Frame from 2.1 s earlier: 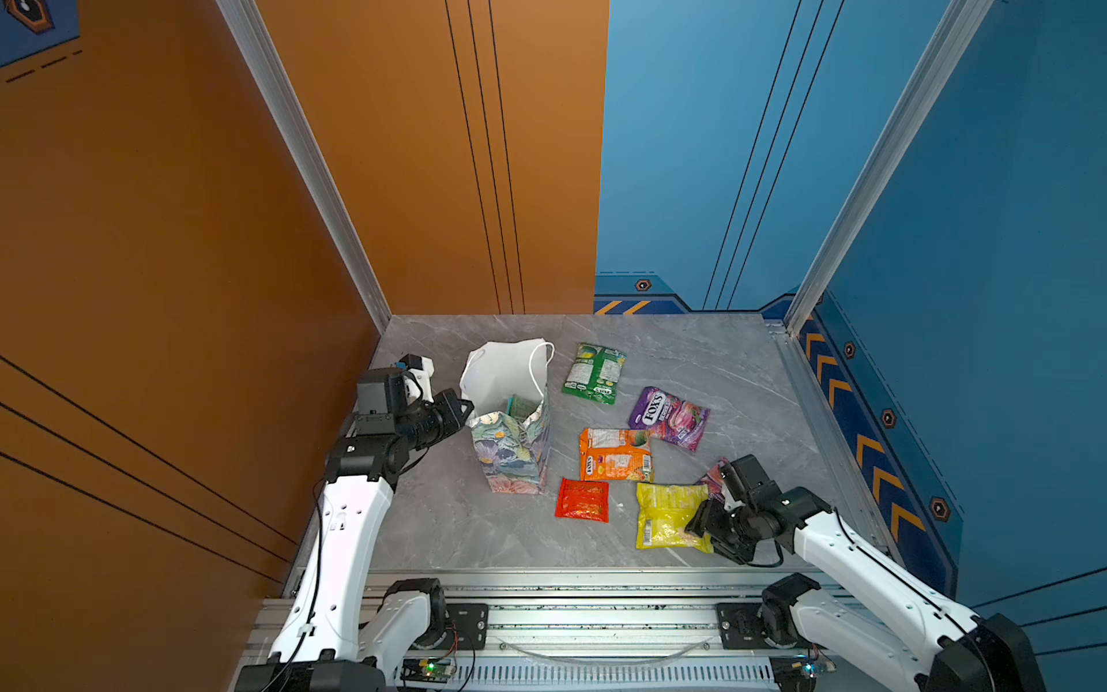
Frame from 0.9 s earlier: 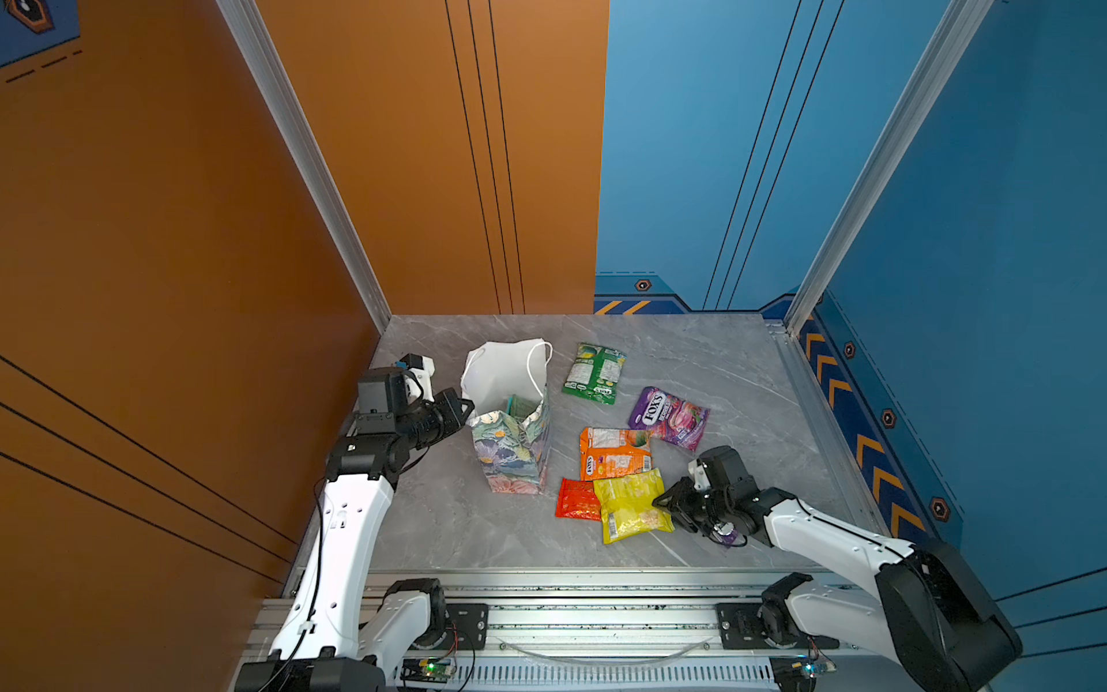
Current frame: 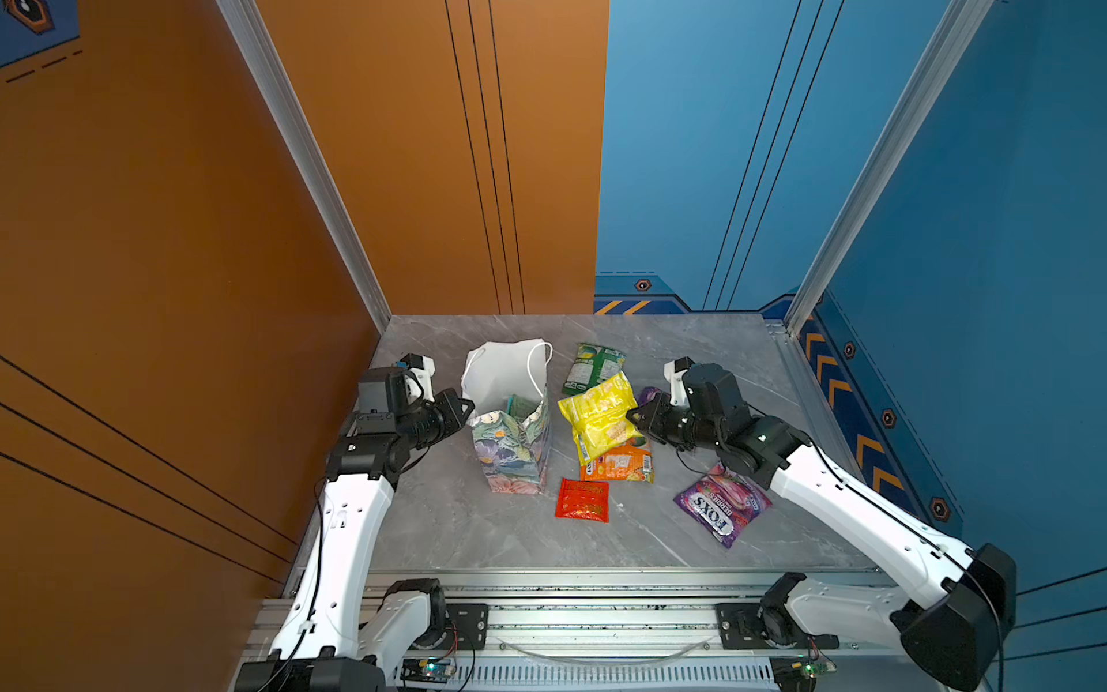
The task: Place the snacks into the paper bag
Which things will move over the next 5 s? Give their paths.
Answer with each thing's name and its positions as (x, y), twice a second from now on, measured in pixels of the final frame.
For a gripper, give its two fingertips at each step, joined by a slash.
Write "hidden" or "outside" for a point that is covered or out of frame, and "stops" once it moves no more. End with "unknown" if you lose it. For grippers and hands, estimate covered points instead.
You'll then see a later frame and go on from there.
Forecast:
yellow snack packet: (600, 417) (588, 343) (551, 304) (522, 309) (525, 334) (534, 353) (533, 370) (536, 386) (541, 400) stops
right gripper: (626, 413)/(630, 419) (616, 346)/(617, 355) (577, 311)/(577, 321) (542, 318)/(542, 328) (538, 344)/(538, 353) (544, 361)/(545, 370) (541, 373)/(542, 381) (547, 369)/(551, 384) (559, 355)/(567, 381) (655, 381)/(666, 405) (661, 431)/(677, 451)

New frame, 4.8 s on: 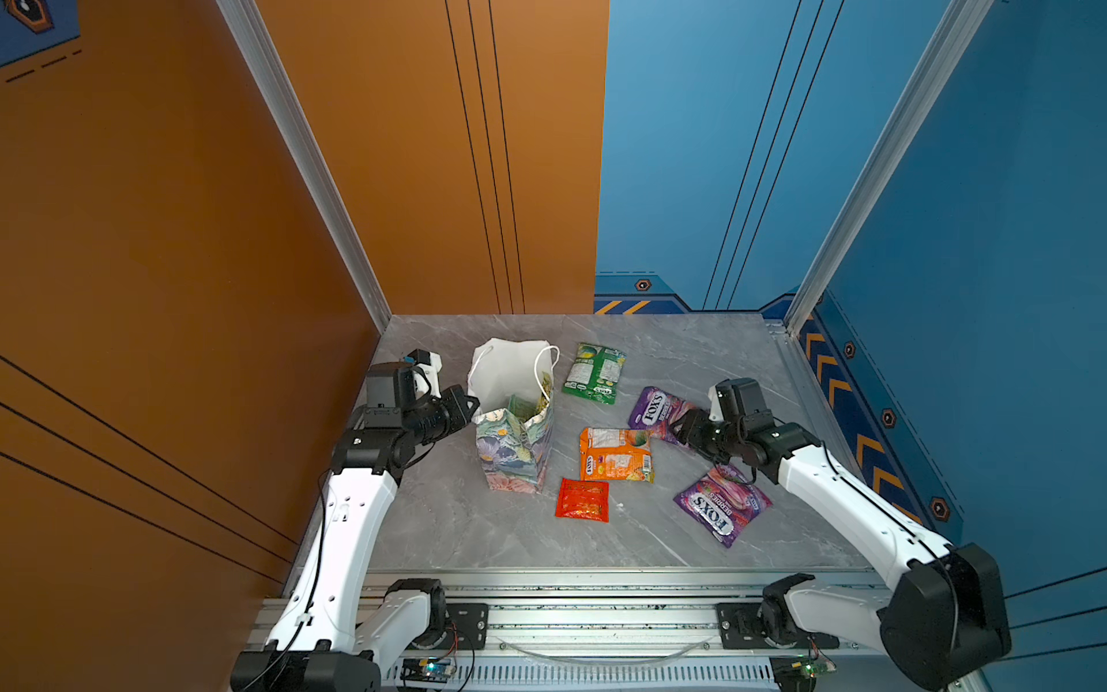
orange snack packet: (616, 455) (616, 455) (615, 454) (614, 451) (610, 425) (598, 368) (588, 322) (571, 305) (538, 306) (525, 331) (531, 349)
right gripper: (671, 426)/(685, 445) (647, 439)/(666, 462) (639, 446)/(653, 461) (636, 446)/(641, 452) (629, 418)/(632, 424) (614, 366)/(616, 372) (601, 322)/(603, 330) (582, 304)/(583, 313) (548, 307)/(550, 316) (532, 337)/(533, 346) (526, 362)/(528, 370)

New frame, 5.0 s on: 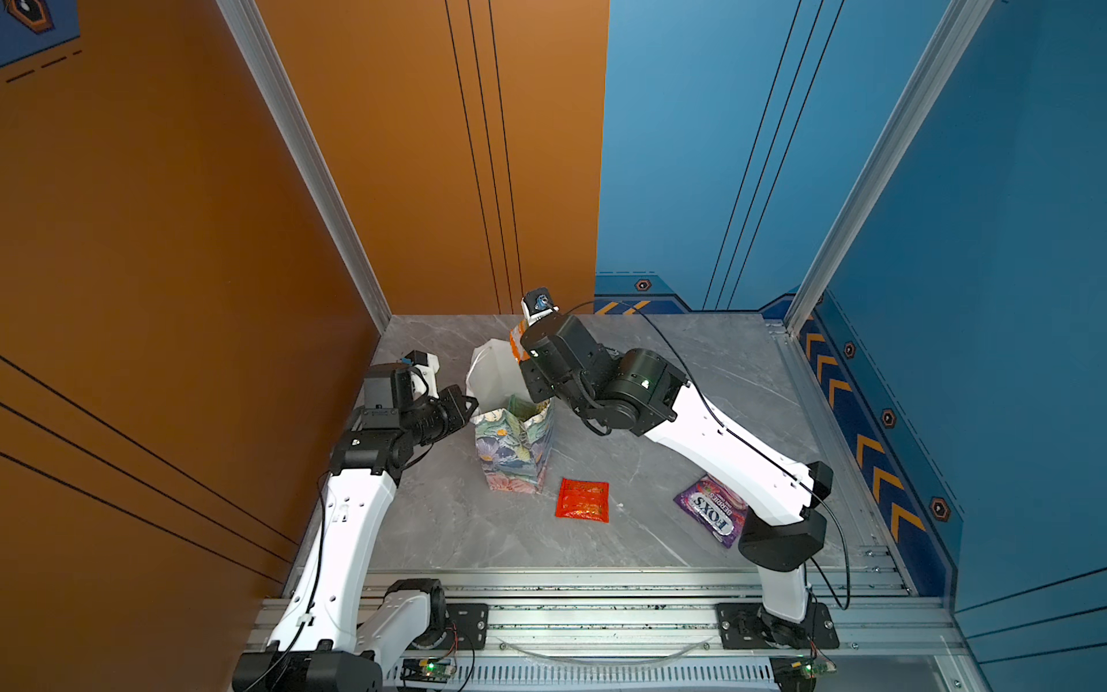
orange snack packet: (531, 349) hidden hidden (529, 401) stops
purple Fox's candy packet: (723, 502) (723, 502) (723, 502) (723, 502) (723, 502) (723, 502) (723, 502) (718, 500) (694, 483) (685, 476) (685, 476)
right gripper: (526, 362)/(528, 370) (523, 389)/(528, 393) (515, 391)/(530, 401) (518, 363)/(533, 397) (595, 372)/(603, 402) (714, 424)/(704, 450) (725, 455)/(711, 481) (720, 467)/(707, 493) (673, 451)/(660, 472) (652, 426)/(640, 447) (696, 443)/(693, 463)

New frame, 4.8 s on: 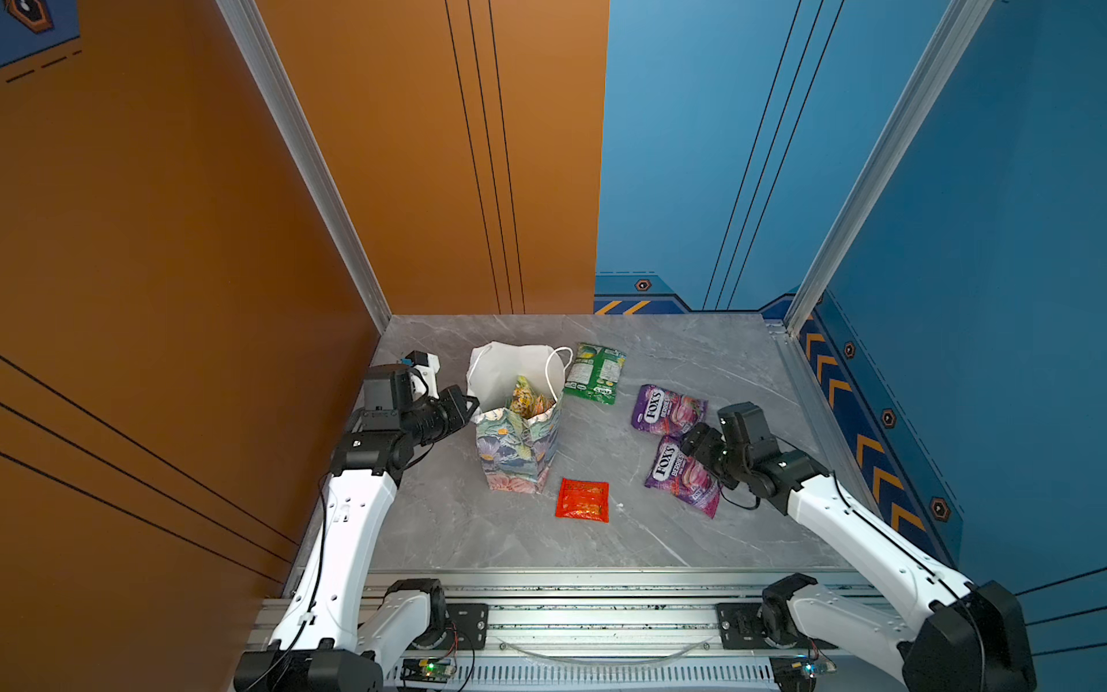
purple Fox's candy packet: (685, 476) (685, 476) (685, 476) (686, 468) (683, 445) (659, 404) (609, 343) (565, 305) (521, 316) (524, 337) (535, 351)
right gripper: (694, 427)/(681, 448) (699, 467)/(710, 486) (697, 476)/(714, 491) (707, 472)/(713, 479) (698, 447)/(698, 454) (667, 404)/(665, 413) (613, 347)/(614, 355) (566, 302)/(568, 310) (524, 308)/(528, 315) (526, 329)/(529, 336) (537, 343)/(539, 351)

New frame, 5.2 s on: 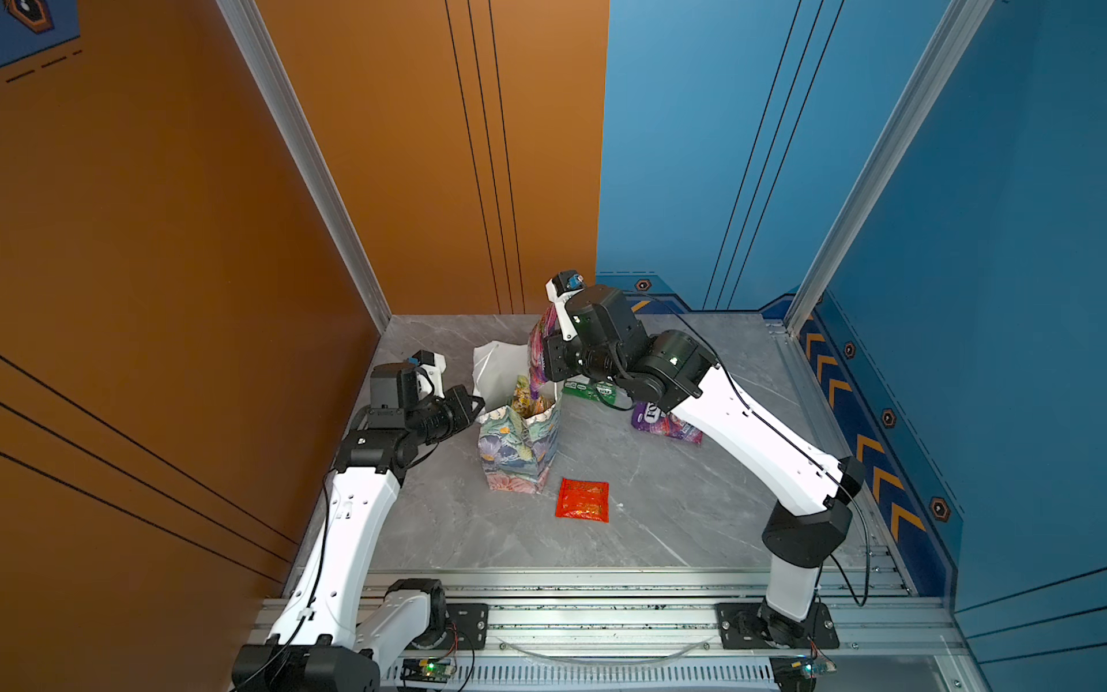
purple Fox's candy packet: (543, 351) (546, 361) (536, 377) (526, 393) (526, 396) hidden hidden (517, 391) stops
right gripper: (545, 344)/(547, 353) (547, 353)/(549, 362) (531, 355)/(538, 373) (516, 357)/(528, 383) (518, 368)/(530, 394) (510, 392)/(523, 411) (512, 376)/(525, 395) (514, 360)/(527, 379) (587, 378)/(599, 398) (690, 402)/(708, 422) (701, 414)/(717, 433)

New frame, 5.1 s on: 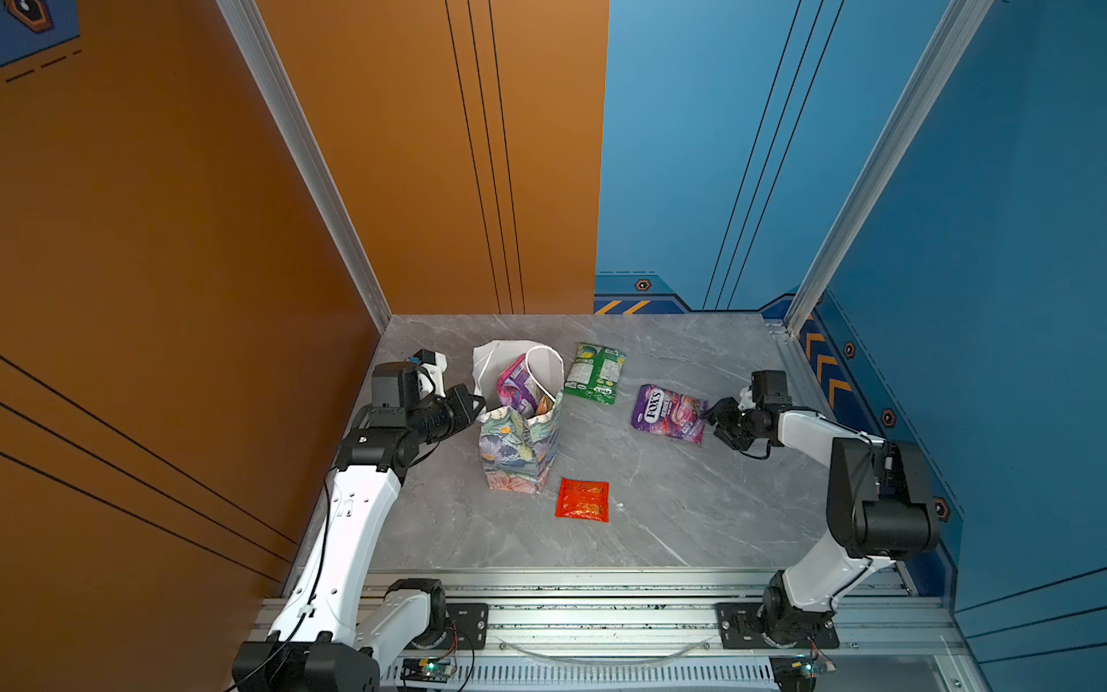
purple Fox's candy packet: (669, 413) (666, 411) (666, 403) (654, 373) (622, 335) (585, 307) (543, 290) (518, 308) (521, 335) (537, 348) (523, 373)
right gripper: (701, 415)/(716, 434) (696, 413)/(704, 423) (687, 397)/(692, 402) (669, 358)/(672, 364) (638, 322)/(642, 329) (602, 294)/(605, 301) (563, 277)/(566, 284) (537, 297)/(540, 304) (533, 327)/(536, 334) (540, 347)/(544, 354) (520, 371)/(526, 378)

